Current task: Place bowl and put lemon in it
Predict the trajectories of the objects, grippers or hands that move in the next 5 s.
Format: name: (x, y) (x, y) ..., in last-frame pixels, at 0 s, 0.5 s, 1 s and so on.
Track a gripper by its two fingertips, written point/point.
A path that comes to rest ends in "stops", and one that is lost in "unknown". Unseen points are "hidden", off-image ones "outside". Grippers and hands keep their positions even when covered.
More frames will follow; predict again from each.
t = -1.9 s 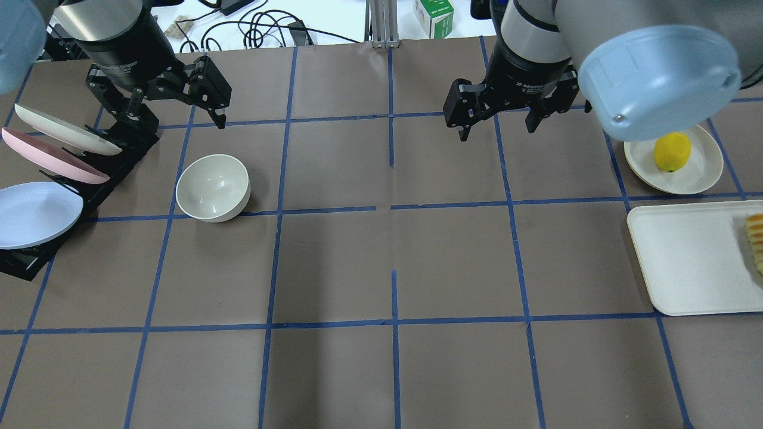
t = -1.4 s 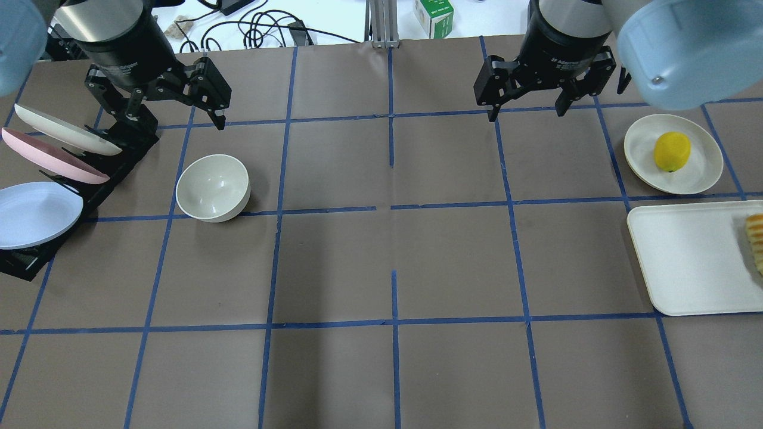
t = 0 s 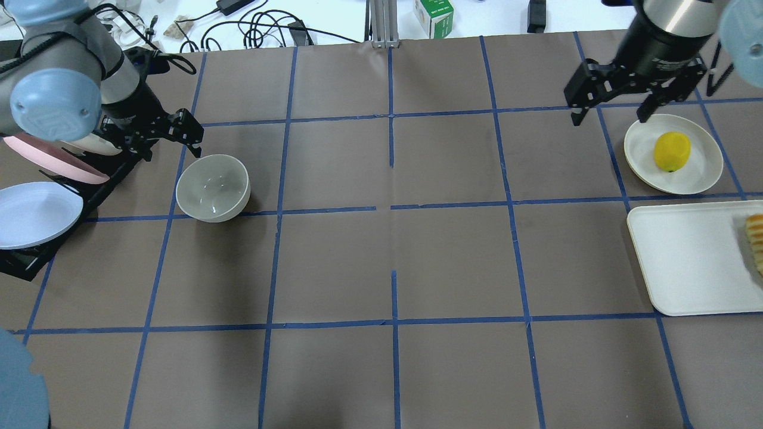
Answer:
white bowl: (212, 188) (212, 188) (212, 188) (216, 184) (220, 180) (241, 177) (298, 170) (355, 163) (393, 166) (398, 174) (394, 184)
yellow lemon: (671, 151) (671, 151) (671, 151) (671, 151) (671, 151) (671, 151) (671, 151) (671, 151) (671, 151) (673, 150) (673, 124)
robot's left gripper: (153, 158)/(198, 154) (160, 178)/(201, 175) (167, 179)/(207, 176) (175, 184)/(212, 181) (195, 187)/(202, 186) (201, 182)/(201, 182) (237, 171)/(237, 171) (317, 166)/(317, 166) (365, 184)/(365, 184) (367, 190)/(367, 190) (355, 207)/(365, 203)
robot's right gripper: (578, 121)/(639, 119) (699, 156)/(756, 156) (754, 199)/outside (761, 218)/outside (715, 172)/(757, 168) (676, 139)/(717, 136) (648, 138)/(689, 136) (645, 148)/(684, 145) (646, 151)/(682, 148) (653, 150)/(679, 147) (658, 126)/(685, 122)

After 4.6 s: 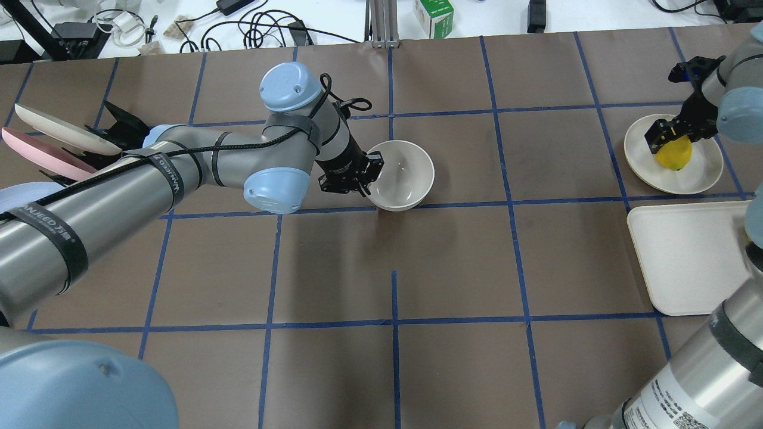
yellow lemon: (674, 150) (672, 119) (584, 116) (484, 116) (435, 146) (389, 178) (391, 190) stops
robot's left gripper: (367, 192)/(367, 192) (352, 207)/(366, 201) (316, 180)/(358, 167) (229, 156)/(281, 151) (158, 154)/(217, 153) (142, 156)/(204, 154) (138, 153)/(200, 151) (141, 153)/(203, 151) (140, 155)/(202, 153) (139, 151)/(201, 147) (148, 149)/(210, 146)
robot's right gripper: (654, 149)/(680, 146) (655, 121)/(682, 117) (581, 101)/(608, 95) (465, 114)/(494, 110) (385, 151)/(414, 149) (375, 175)/(403, 172) (373, 180)/(409, 176) (370, 160)/(415, 156) (392, 136)/(445, 131) (474, 116)/(536, 115) (500, 106)/(565, 107)

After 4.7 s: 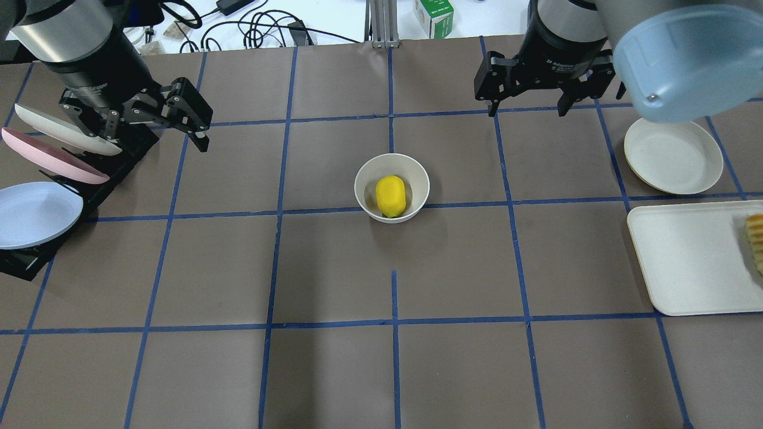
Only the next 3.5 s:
robot's left gripper: (142, 150)/(204, 147) (150, 147)/(212, 144) (152, 145)/(214, 143) stops
robot's right gripper: (492, 111)/(556, 111) (505, 107)/(571, 106) (509, 106)/(575, 105) (510, 111)/(578, 109) (510, 116)/(577, 115) stops

